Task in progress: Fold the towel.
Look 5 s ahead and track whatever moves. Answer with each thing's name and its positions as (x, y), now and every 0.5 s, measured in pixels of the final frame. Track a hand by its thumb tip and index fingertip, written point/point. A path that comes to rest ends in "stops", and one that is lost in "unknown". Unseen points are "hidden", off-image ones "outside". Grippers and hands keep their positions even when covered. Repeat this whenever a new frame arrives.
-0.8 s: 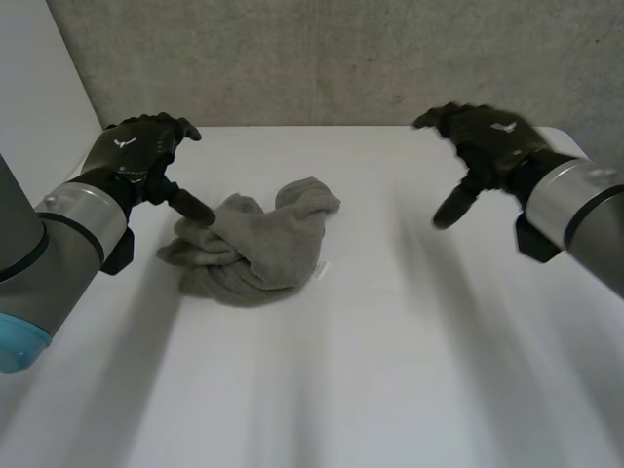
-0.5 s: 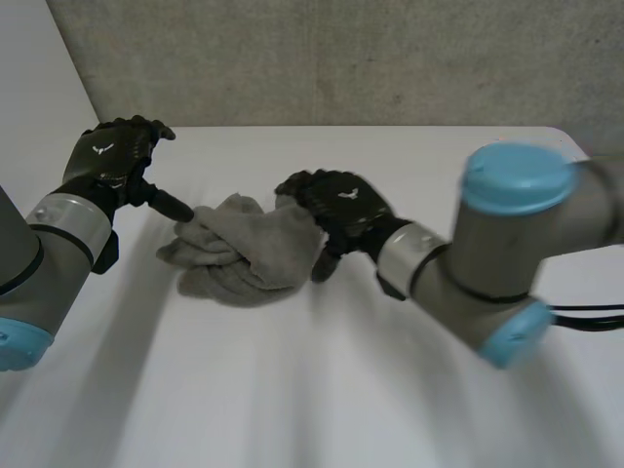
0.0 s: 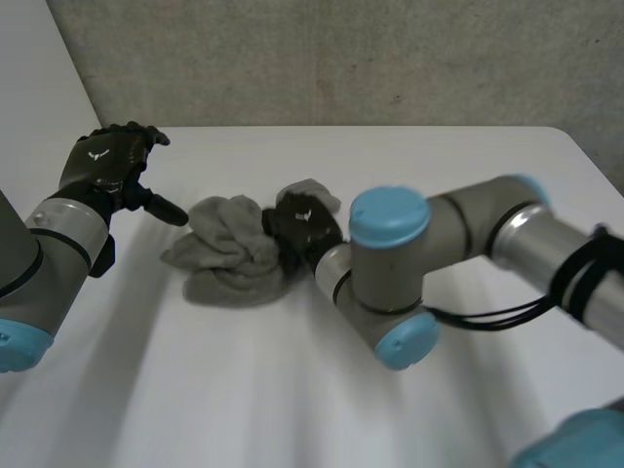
gray towel: (252, 246) (363, 327) (363, 327) (361, 299) (354, 200) (343, 249) (331, 297) (339, 296) (347, 294) (354, 292) (353, 251)
left robot hand: (185, 221)/(168, 142) (206, 230)/(193, 148) (264, 283)/(259, 215) (310, 290)/(312, 236) (303, 165)/(305, 120) (269, 258)/(276, 205) (234, 351)/(248, 291) (240, 354)/(258, 294) (247, 357)/(268, 297) (248, 349)/(271, 295) (216, 250)/(231, 222)
right robot hand: (290, 273)/(266, 228) (410, 355)/(375, 300) (411, 328)/(364, 271) (411, 265)/(361, 211) (411, 117)/(383, 80) (418, 217)/(370, 161) (425, 317)/(358, 243) (446, 315)/(392, 255) (466, 313)/(425, 267) (484, 312)/(454, 277) (496, 254)/(468, 223)

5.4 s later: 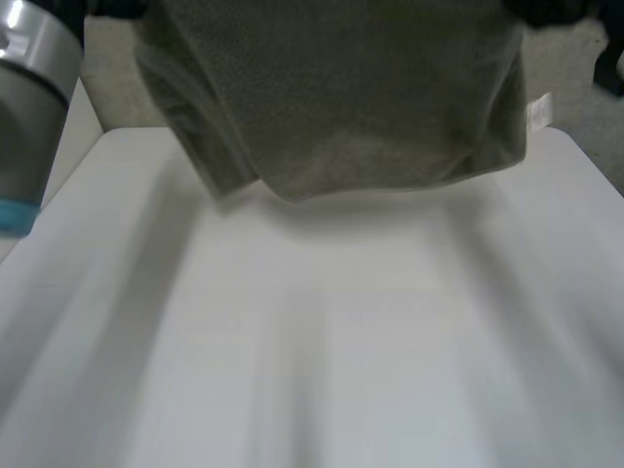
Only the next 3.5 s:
gray towel: (336, 93) (336, 257) (339, 274) (339, 276) (341, 266) (345, 235) (350, 199) (355, 163)
left robot hand: (146, 12)/(151, 0) (196, 304)/(201, 265) (194, 304)/(200, 265) (195, 304)/(201, 265) (190, 305)/(200, 257) (182, 253)/(191, 206) (174, 188)/(181, 144) (165, 122)/(170, 83)
right robot hand: (517, 20)/(502, 0) (476, 325)/(446, 286) (482, 360)/(431, 297) (457, 351)/(414, 308) (503, 284)/(482, 248) (523, 214)/(506, 177) (531, 146)/(513, 107) (540, 78)/(520, 38)

